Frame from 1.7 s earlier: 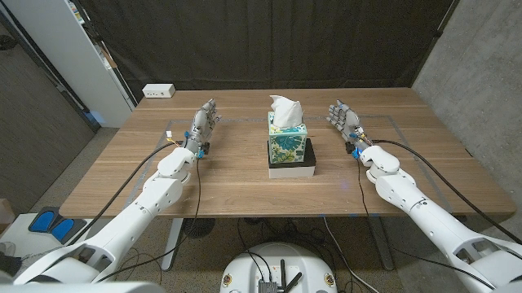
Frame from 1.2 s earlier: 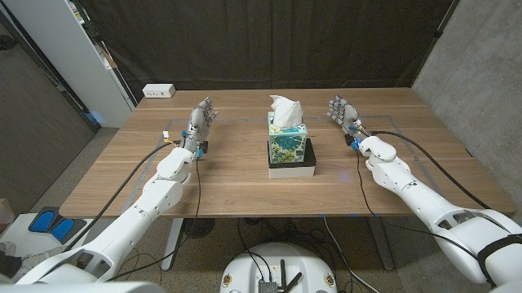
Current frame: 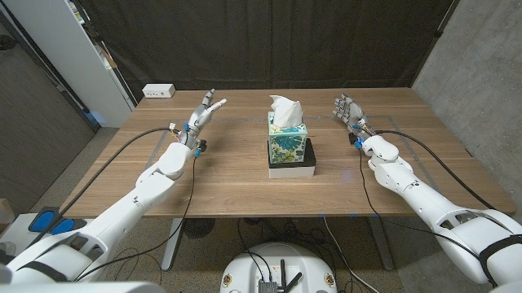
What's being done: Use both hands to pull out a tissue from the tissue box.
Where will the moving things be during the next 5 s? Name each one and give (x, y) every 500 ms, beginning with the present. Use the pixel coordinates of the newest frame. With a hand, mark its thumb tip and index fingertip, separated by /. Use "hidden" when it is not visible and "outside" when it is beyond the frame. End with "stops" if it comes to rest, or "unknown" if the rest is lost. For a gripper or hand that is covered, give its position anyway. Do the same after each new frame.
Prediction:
left robot hand: (226, 100)/(214, 90) (232, 104)/(216, 89) (237, 109)/(218, 91) (239, 115)/(219, 96) (241, 121)/(221, 102) (242, 128)/(223, 107) (244, 136)/(224, 114) (242, 142)/(224, 118) (241, 145)/(222, 121) (243, 146)/(225, 121) (250, 146)/(234, 119)

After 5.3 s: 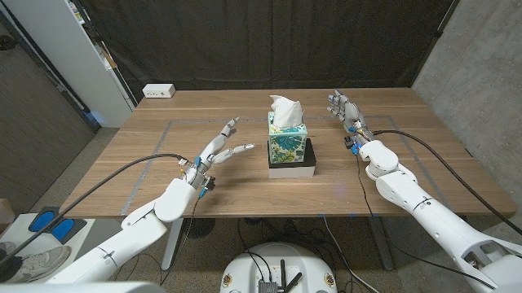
floral tissue box: (287, 138) (287, 138) (287, 138) (287, 138) (287, 138) (289, 138) (289, 139) (288, 137) (288, 133) (288, 127) (287, 124)
white tissue: (287, 112) (287, 112) (287, 112) (287, 112) (287, 112) (289, 112) (290, 113) (289, 111) (288, 105) (289, 98) (288, 94)
left robot hand: (254, 146)/(238, 118) (260, 144)/(246, 116) (265, 144)/(253, 116) (270, 144)/(260, 116) (276, 146)/(267, 118) (281, 147)/(274, 120) (283, 146)/(273, 121) (282, 142)/(272, 119) (282, 138)/(272, 115) (281, 132)/(272, 108) (281, 128)/(270, 103)

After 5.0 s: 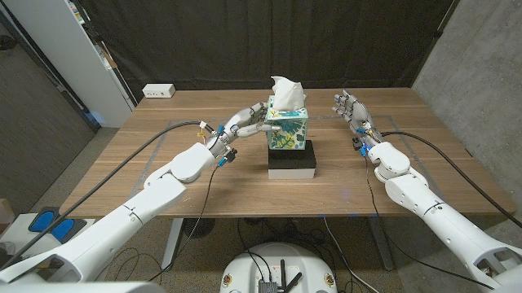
right robot hand: (344, 90)/(335, 96) (346, 90)/(338, 96) (350, 93)/(342, 99) (353, 96)/(346, 102) (357, 101)/(351, 106) (361, 103)/(355, 109) (365, 108)/(358, 112) (369, 112)/(362, 116) (370, 114)/(363, 117) (372, 112)/(363, 115) (376, 106)/(366, 109)

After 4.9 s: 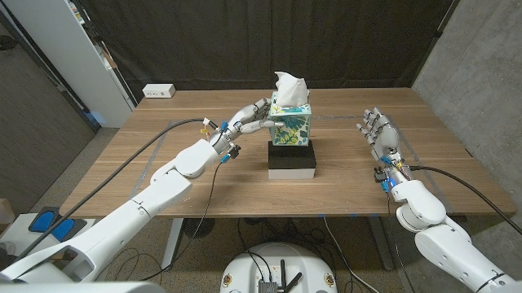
right robot hand: (375, 108)/(365, 111) (379, 99)/(369, 103) (388, 90)/(375, 96) (397, 80)/(382, 89) (404, 72)/(388, 82) (409, 66)/(392, 77) (407, 65)/(392, 74) (395, 68)/(388, 70) (385, 70)/(384, 67) (378, 71)/(385, 62) (371, 72)/(385, 57)

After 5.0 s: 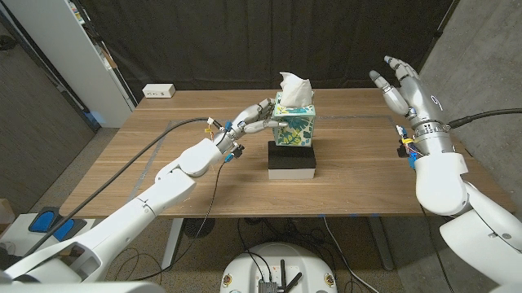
right robot hand: (371, 72)/(385, 57) (366, 74)/(382, 57) (358, 76)/(374, 58) (347, 77)/(363, 58) (336, 79)/(351, 58) (324, 80)/(338, 60) (314, 82)/(327, 62) (307, 85)/(314, 64) (301, 87)/(302, 66) (295, 91)/(292, 73) (292, 92)/(289, 74)

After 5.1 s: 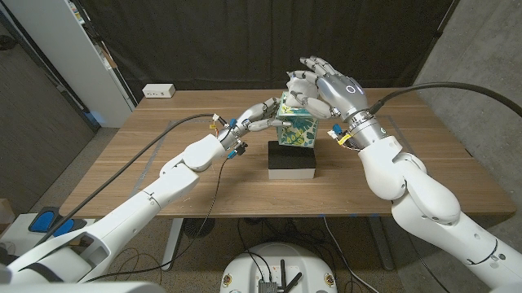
white tissue: (300, 91) (301, 91) (301, 91) (301, 91) (302, 91) (303, 91) (304, 89) (305, 86) (306, 83) (305, 78) (303, 73)
right robot hand: (292, 93)/(289, 74) (293, 91)/(295, 68) (296, 90)/(301, 66) (303, 90)/(306, 76) (307, 90)/(308, 82) (308, 87)/(308, 81) (307, 80)/(308, 75) (307, 71)/(309, 67) (307, 62)/(311, 58) (310, 53)/(314, 48) (313, 43)/(317, 38)

